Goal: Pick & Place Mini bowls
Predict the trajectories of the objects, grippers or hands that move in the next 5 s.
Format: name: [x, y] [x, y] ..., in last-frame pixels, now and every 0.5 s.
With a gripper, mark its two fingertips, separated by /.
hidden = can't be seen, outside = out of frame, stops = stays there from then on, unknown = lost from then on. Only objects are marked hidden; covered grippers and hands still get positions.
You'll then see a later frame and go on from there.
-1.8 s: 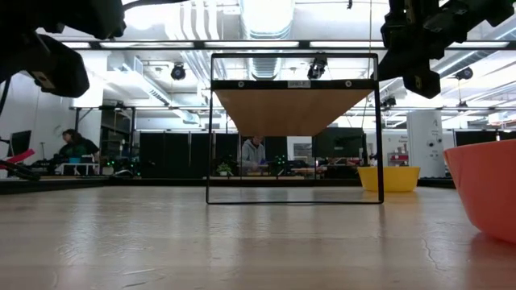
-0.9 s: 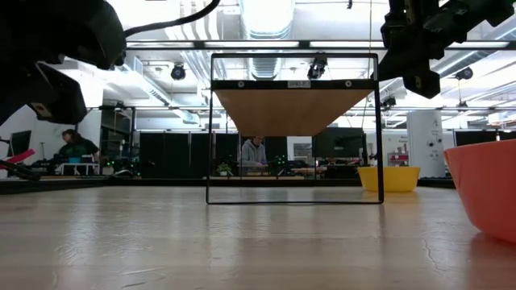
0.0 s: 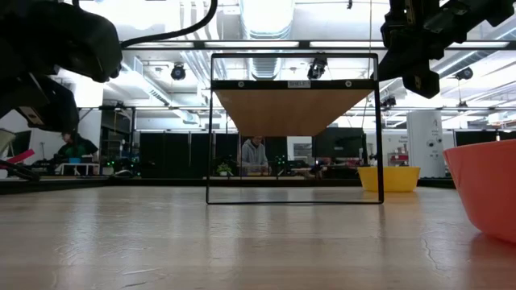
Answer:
green bowl: [0, 145] [10, 86] [99, 20] [183, 11] [240, 21] [265, 40] [273, 66] [269, 80] [270, 85] [270, 89] [270, 89]
robot's left gripper: outside outside [70, 11]/[70, 11] outside [219, 30]/[219, 30] [247, 44]/[247, 44] [254, 72]/[254, 72] [247, 83]/[247, 83] [249, 88]/[249, 88] stops

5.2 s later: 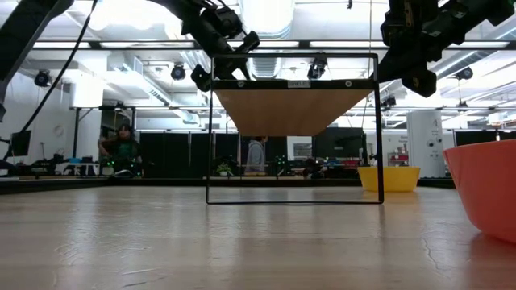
yellow bowl: [389, 179] [389, 179] [389, 179] [389, 179] [389, 179] [389, 179] [389, 179] [389, 179] [401, 176] [377, 110] [338, 94]
robot's left gripper: [248, 90]/[253, 86] [254, 74]/[258, 68] [250, 28]/[254, 21] outside outside outside [152, 30]/[152, 30] [142, 35]/[142, 35] [140, 30]/[140, 29] [140, 30]/[140, 29] [141, 43]/[140, 43]
robot's right gripper: [370, 80]/[370, 81] [370, 81]/[370, 81] [392, 96]/[392, 96] [402, 111]/[402, 111] [414, 134]/[415, 135] [396, 139]/[397, 141] [391, 157]/[392, 158] [393, 176]/[394, 176] [398, 178]/[398, 178] [375, 103]/[375, 103] [341, 58]/[341, 58]

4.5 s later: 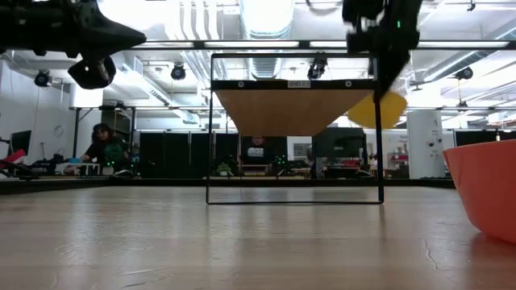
yellow bowl: [377, 110] [338, 94] [300, 79] [281, 83] stops
robot's left gripper: [140, 30]/[140, 29] [141, 43]/[140, 43] [126, 49]/[126, 48] stops
robot's right gripper: [375, 103]/[375, 103] [341, 58]/[341, 58] [297, 69]/[297, 69] [284, 85]/[284, 85] [287, 73]/[286, 74] [308, 17]/[305, 29] outside outside/[500, 46] outside outside outside

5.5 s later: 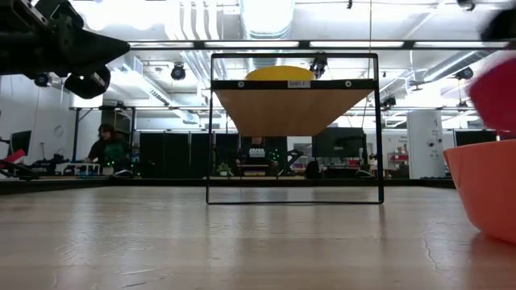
dark pink bowl: [508, 95] [409, 17] [317, 22] [291, 35] [281, 50] [280, 57] [281, 61] [282, 63] [282, 63] [282, 66] [281, 68]
robot's right gripper: outside outside [334, 13]/[334, 13] [296, 44]/[296, 44] [296, 49]/[296, 49] [300, 45]/[293, 48] [291, 22]/[288, 26] [290, 44]/[287, 46] [277, 47]/[276, 48] [270, 50]/[270, 51] [278, 67]/[277, 67]

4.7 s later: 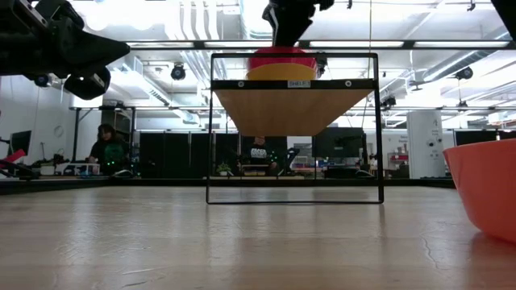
orange bowl: [504, 190] [504, 190] [504, 190] [504, 190] [504, 190] [504, 190] [504, 190] [504, 190] [504, 190] [466, 149] [402, 81]
robot's right gripper: [276, 63]/[275, 63] [279, 68]/[278, 68] [280, 73]/[279, 73] [285, 83]/[284, 82] [281, 41]/[281, 41] outside outside outside outside outside outside

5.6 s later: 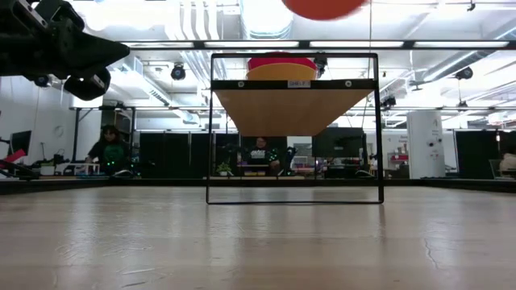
orange bowl: [325, 0] [290, 18] [284, 45] [280, 60] [280, 63] [281, 65] [281, 68] [281, 73] stops
robot's right gripper: outside outside [281, 33]/[281, 33] [279, 50]/[279, 50] [281, 44]/[282, 49] [279, 28]/[281, 32] [282, 50]/[283, 52] [283, 39]/[284, 40] outside outside [394, 16]/[394, 16]

